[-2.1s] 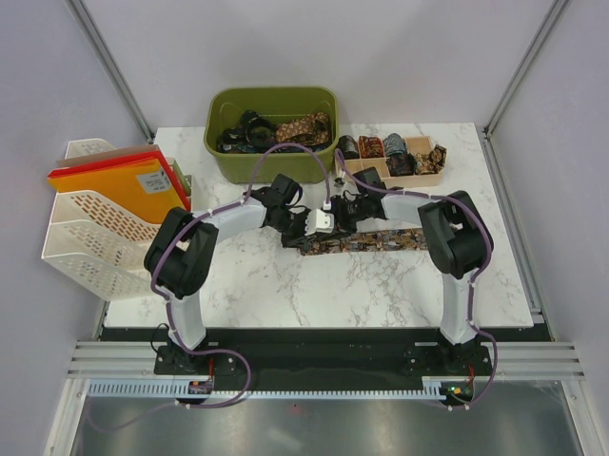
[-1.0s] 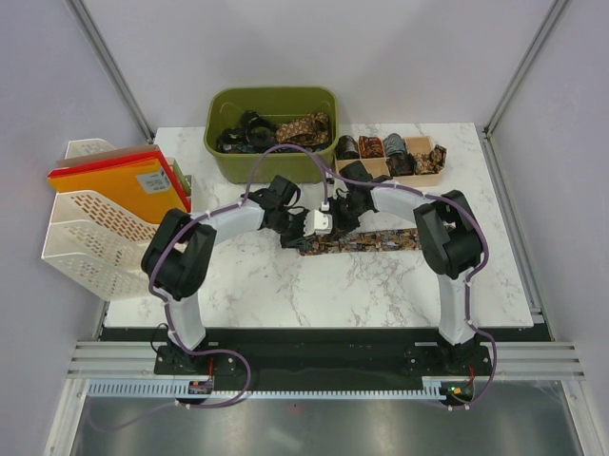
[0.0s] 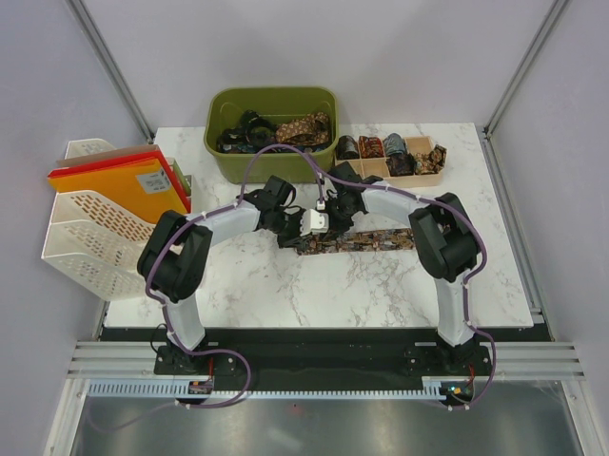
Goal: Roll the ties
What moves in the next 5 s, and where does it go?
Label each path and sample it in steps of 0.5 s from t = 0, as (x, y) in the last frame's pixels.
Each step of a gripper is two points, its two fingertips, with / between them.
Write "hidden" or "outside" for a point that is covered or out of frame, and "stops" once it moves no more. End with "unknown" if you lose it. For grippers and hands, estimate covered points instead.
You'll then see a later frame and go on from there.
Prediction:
robot's left gripper: (305, 242)/(305, 246) (304, 242)/(304, 246) (303, 242)/(303, 246) (303, 243)/(303, 247) (302, 244)/(302, 248) (301, 244)/(301, 249) (300, 230)/(300, 255) (304, 232)/(304, 253) (307, 239)/(307, 247) (309, 242)/(309, 248) (311, 242)/(311, 249)
robot's right gripper: (321, 239)/(327, 238) (324, 238)/(324, 238) (313, 237)/(324, 234) (311, 238)/(319, 238) (306, 240)/(315, 243) (310, 243)/(310, 243) (320, 244)/(320, 244) (320, 244)/(320, 244) (314, 245)/(314, 245) (316, 242)/(321, 245) (319, 236)/(329, 241)

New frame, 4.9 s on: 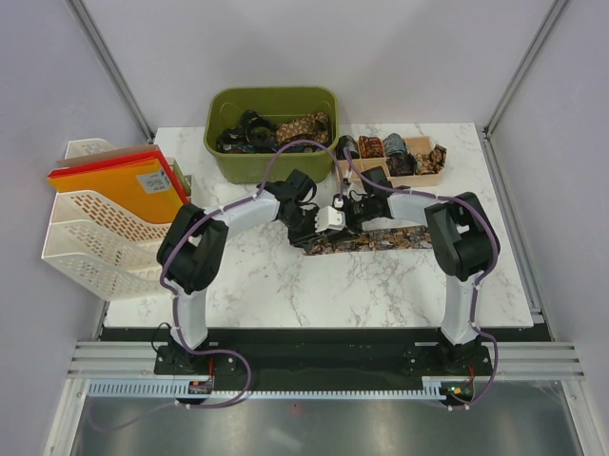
brown floral patterned tie: (375, 239) (375, 239) (375, 239) (375, 239) (377, 239) (373, 238) (364, 241) stops
robot's left gripper: (311, 242)/(311, 249) (311, 242)/(311, 250) (311, 242)/(311, 250) (311, 240)/(311, 252) (300, 221)/(302, 247) (286, 204)/(292, 229) (283, 232)/(284, 258) (281, 239)/(285, 266) (287, 241)/(290, 266) (297, 239)/(298, 253) (308, 241)/(309, 253)
robot's right gripper: (319, 236)/(329, 241) (316, 236)/(327, 242) (313, 235)/(325, 242) (324, 243)/(324, 243) (330, 246)/(330, 246) (326, 246)/(326, 246) (311, 251)/(311, 251) (306, 252)/(306, 252) stops

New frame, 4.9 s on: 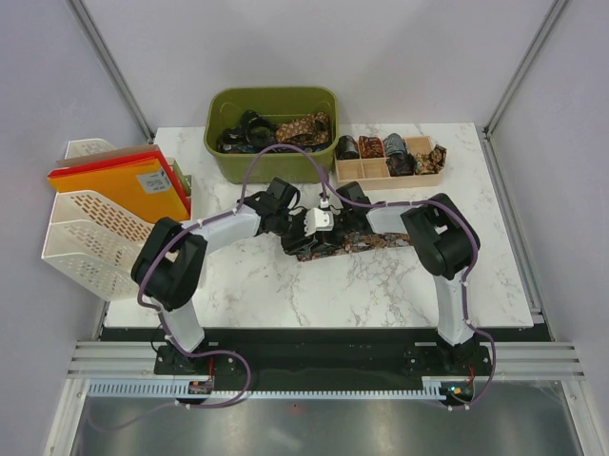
robot's right gripper: (306, 253)/(306, 253) (305, 252)/(305, 252) (312, 246)/(317, 249) (312, 238)/(320, 243) (314, 246)/(315, 247) (321, 249)/(321, 249) (322, 249)/(322, 249) (319, 249)/(319, 249) (317, 249)/(317, 249) (311, 250)/(311, 250) (307, 251)/(308, 252)

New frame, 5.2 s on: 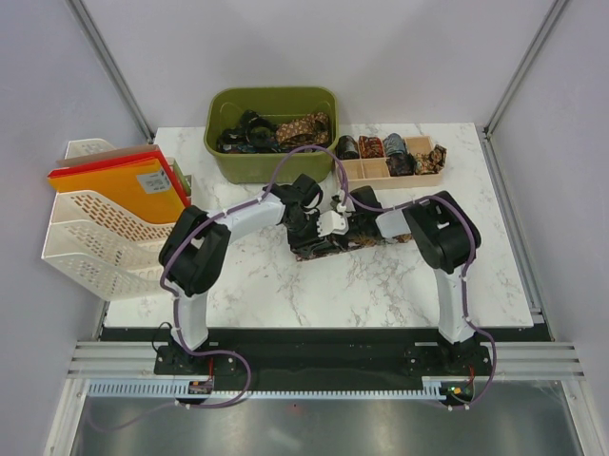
robot's left gripper: (307, 247)/(308, 257) (307, 248)/(308, 257) (307, 248)/(308, 257) (308, 248)/(308, 257) (302, 243)/(302, 265) (301, 233)/(305, 259) (309, 238)/(312, 258) (316, 236)/(320, 249) stops
robot's right gripper: (309, 250)/(311, 252) (315, 247)/(319, 251) (313, 241)/(322, 248) (316, 246)/(316, 246) (322, 248)/(322, 248) (324, 248)/(324, 248) (323, 249)/(323, 249) (319, 247)/(319, 247) (317, 245)/(317, 245) (316, 242)/(318, 244) (326, 234)/(328, 237)

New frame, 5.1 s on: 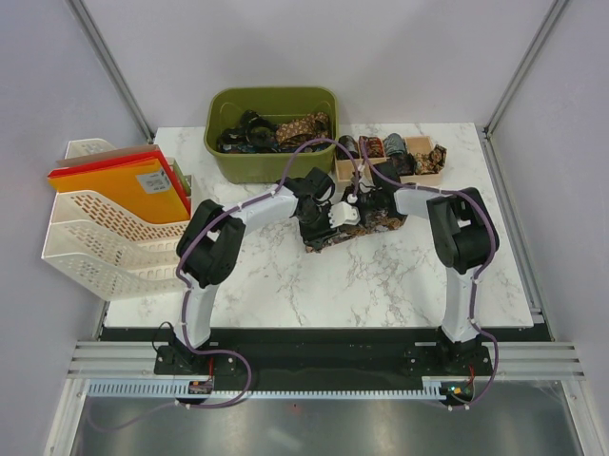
brown floral patterned tie: (360, 230) (362, 229) (368, 242) (368, 245) (365, 245) (364, 245) (365, 241) stops
robot's right gripper: (325, 224)/(328, 226) (331, 230)/(334, 231) (335, 239)/(337, 240) (338, 238)/(342, 239) (372, 267)/(372, 267) (385, 264)/(385, 264) (394, 233)/(397, 232) (353, 224)/(360, 224) (317, 239)/(325, 244) (315, 239)/(319, 242) (334, 235)/(339, 237)

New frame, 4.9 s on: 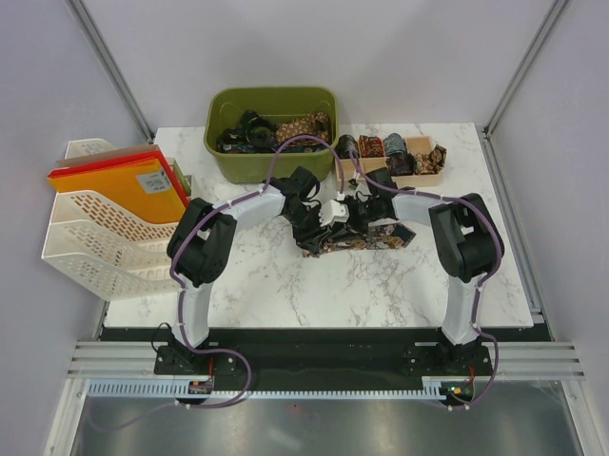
brown floral patterned tie: (365, 238) (364, 238) (363, 238) (361, 238) (361, 238) (360, 238) (357, 237) (355, 236) (353, 236) (356, 239) (360, 244)
robot's left gripper: (314, 242)/(315, 252) (313, 243)/(315, 252) (313, 243)/(314, 253) (312, 243)/(313, 252) (311, 243)/(313, 252) (311, 243)/(313, 252) (311, 241)/(312, 252) (306, 236)/(308, 257) (300, 231)/(303, 257) (315, 237)/(317, 261) (314, 249)/(313, 258)
robot's right gripper: (328, 236)/(334, 239) (322, 236)/(327, 239) (316, 240)/(322, 244) (315, 241)/(316, 242) (316, 238)/(319, 242) (314, 243)/(314, 243) (317, 244)/(317, 244) (323, 246)/(323, 246) (324, 246)/(324, 246) (324, 246)/(324, 246) (321, 252)/(321, 252)

